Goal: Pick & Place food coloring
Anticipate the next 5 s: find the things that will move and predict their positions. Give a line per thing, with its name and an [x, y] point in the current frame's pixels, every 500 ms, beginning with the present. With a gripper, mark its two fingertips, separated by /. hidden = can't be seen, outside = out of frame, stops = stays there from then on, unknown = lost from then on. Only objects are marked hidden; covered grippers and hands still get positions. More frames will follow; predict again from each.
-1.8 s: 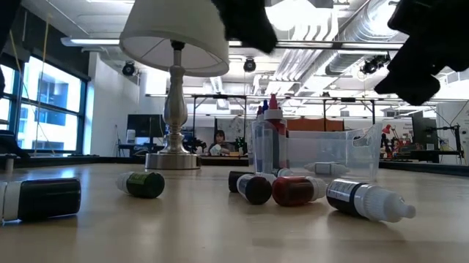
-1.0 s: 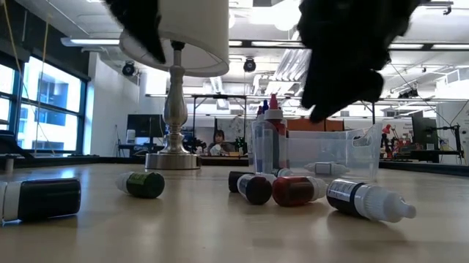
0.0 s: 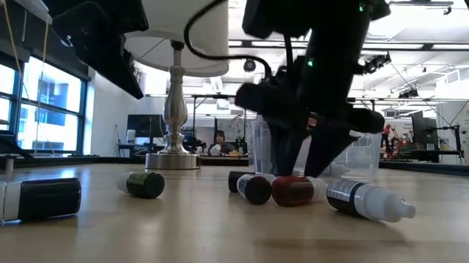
small dark dropper bottle: [286, 175] [291, 175] [307, 128] [316, 115] [311, 169] stops
black bottle with white label and cap: [369, 200] [369, 200] [369, 200] [369, 200] [369, 200] [369, 200] [369, 200] [369, 200] [358, 199] [341, 197] [334, 174]
robot's left gripper: [143, 96]/[140, 93] [145, 96]/[142, 93] [146, 95]/[143, 92] [148, 94]/[145, 90] [147, 94]/[145, 91] [148, 94]/[145, 91] [148, 94]/[145, 91] [148, 94]/[145, 91] [163, 79]/[160, 73] [159, 81]/[155, 74] [158, 81]/[153, 74]
robot's right gripper: [284, 179]/[305, 179] [279, 184]/[293, 182] [294, 162]/[300, 161] [316, 110]/[321, 108] [319, 150]/[325, 147] [294, 96]/[301, 102] [354, 63]/[318, 79] [376, 136]/[330, 135] [369, 124]/[318, 116] [360, 232]/[311, 217] [340, 215]/[312, 211]

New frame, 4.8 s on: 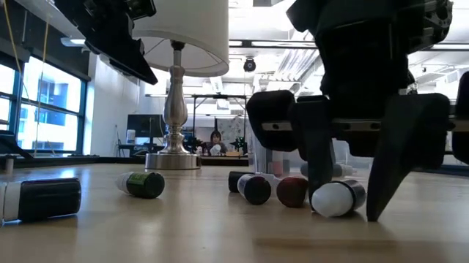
black bottle with white label and cap: [339, 198] [328, 138] [320, 90] hidden hidden hidden hidden [337, 170] stops
red food coloring bottle: [295, 191] [294, 191] [294, 191] [294, 191] [293, 191] [293, 190] [292, 153] [289, 129] [289, 177] stops
robot's left gripper: [158, 81]/[153, 74] [158, 81]/[153, 74] [158, 81]/[153, 74] [158, 81]/[153, 74] [158, 81]/[154, 74] [158, 80]/[153, 74] [158, 81]/[153, 74] [158, 80]/[154, 73] [150, 95]/[146, 86] [146, 119]/[140, 113] [146, 119]/[140, 113]
robot's right gripper: [357, 224]/[311, 214] [323, 108]/[296, 114] [316, 106]/[310, 105] [315, 124]/[309, 124] [285, 48]/[266, 57] [298, 202]/[276, 195] [295, 198]/[280, 194] [309, 106]/[304, 104] [314, 114]/[313, 114] [290, 114]/[281, 117] [291, 184]/[288, 175]

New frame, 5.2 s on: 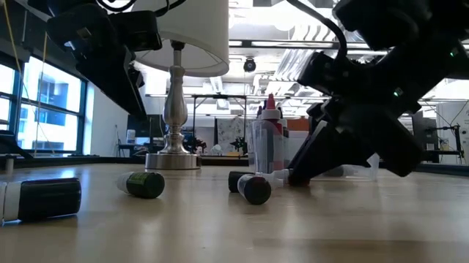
red food coloring bottle: [290, 178] [290, 176] [319, 109] [339, 155] [328, 168] stops
green food coloring bottle: [140, 184] [140, 184] [140, 184] [140, 184] [140, 184] [142, 184] [152, 183] [250, 85] [318, 62] [329, 97] [286, 167]
robot's left gripper: [146, 119]/[140, 113] [146, 119]/[140, 113] [148, 118]/[142, 112] [154, 105]/[142, 92] [145, 153]/[123, 143] [155, 183]/[128, 180] [165, 189]/[144, 189] [255, 100]/[251, 97] [321, 65]/[325, 62] [331, 102]/[335, 101] [300, 70]/[304, 68]
robot's right gripper: [293, 191]/[290, 182] [290, 180]/[289, 178] [316, 107]/[316, 106] [333, 155]/[333, 153] [337, 128]/[335, 132] [323, 75]/[323, 83] [324, 69]/[324, 79] [340, 82]/[340, 87] [393, 114]/[396, 114] [391, 97]/[395, 100] [377, 84]/[381, 90]

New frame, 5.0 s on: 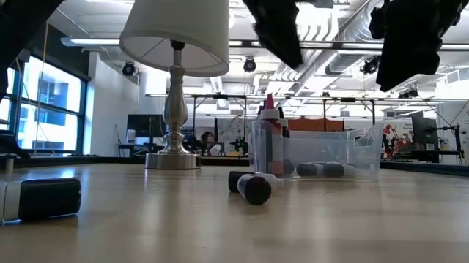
dark bottle with white cap: [254, 183] [254, 183] [254, 183] [254, 183] [254, 183] [254, 183] [254, 183] [264, 175] [280, 161] [318, 150] [332, 156]
robot's left gripper: [300, 70]/[304, 68] [213, 18]/[212, 11] [128, 92]/[116, 73] [24, 143]/outside [72, 132]/[35, 110] [70, 135]/[26, 115] [69, 135]/[26, 114] [62, 135]/[15, 114] [62, 135]/[15, 113] [64, 135]/[19, 113] [65, 136]/[27, 112]
robot's right gripper: [377, 84]/[381, 90] [377, 75]/[379, 83] [363, 59]/[363, 69] [337, 36]/[338, 47] [329, 30]/[328, 39] [267, 57]/[264, 69] [260, 164]/[261, 159] [253, 198]/[256, 191] [276, 171]/[275, 170] [332, 124]/[333, 122] [330, 151]/[331, 148]

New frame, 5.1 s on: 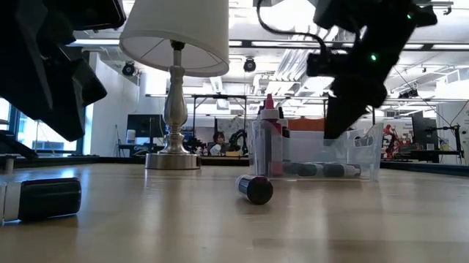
dark purple food coloring bottle: [254, 188] [254, 188] [254, 188] [254, 188] [274, 188] [284, 188] [299, 151] [313, 90] [337, 140] [346, 170] [353, 170]
tall squeeze bottle with red nozzle: [270, 137] [270, 137] [270, 137] [270, 137] hidden [270, 137] [270, 137] [270, 137] [275, 138] [279, 138] [279, 138]
robot's left gripper: [75, 135]/[42, 113] [52, 198]/[15, 191] [53, 199]/[14, 194] [50, 201]/[10, 195] [48, 201]/[8, 196] [47, 202]/[6, 197] [47, 202]/[6, 197] [48, 202]/[6, 197] [50, 200]/[10, 192] [51, 175]/[10, 156] [54, 177]/[16, 161]
robot's right gripper: [326, 146]/[327, 143] [281, 64]/[281, 75] [208, 129]/[218, 135] [222, 152]/[239, 152] [255, 219]/[266, 208] [278, 201]/[277, 193] [303, 220]/[300, 212] [302, 100]/[303, 99] [341, 163]/[343, 160] [330, 158]/[332, 155] [334, 159]/[336, 155]

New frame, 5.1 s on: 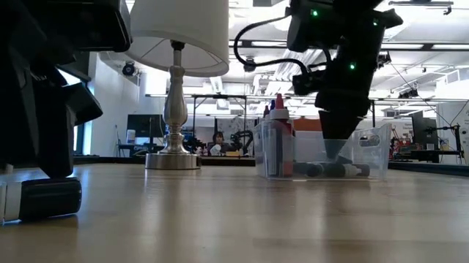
dark purple food coloring bottle: [354, 170] [354, 170] [354, 170] [354, 170] [355, 170] [357, 169] [359, 168] [366, 170] stops
dark green bottle with white cap: [34, 200] [36, 198] [39, 194] [82, 183] [152, 174] [239, 167] [320, 160] [322, 168] stops
robot's left gripper: [60, 175]/[24, 160] [68, 169]/[33, 149] [76, 210]/[42, 206] [80, 212]/[63, 214] [269, 90]/[271, 85] [329, 35]/[332, 31] [325, 114]/[332, 112] [255, 16]/[257, 5] outside [120, 14]/[111, 1] [119, 51]/[111, 42]
robot's right gripper: [332, 158]/[335, 153] [306, 107]/[312, 110] [295, 97]/[302, 101] [300, 85]/[306, 90] [378, 73]/[378, 77] [454, 153]/[454, 154] [454, 154]/[454, 155] [453, 108]/[451, 110] outside outside [395, 43]/[391, 44]

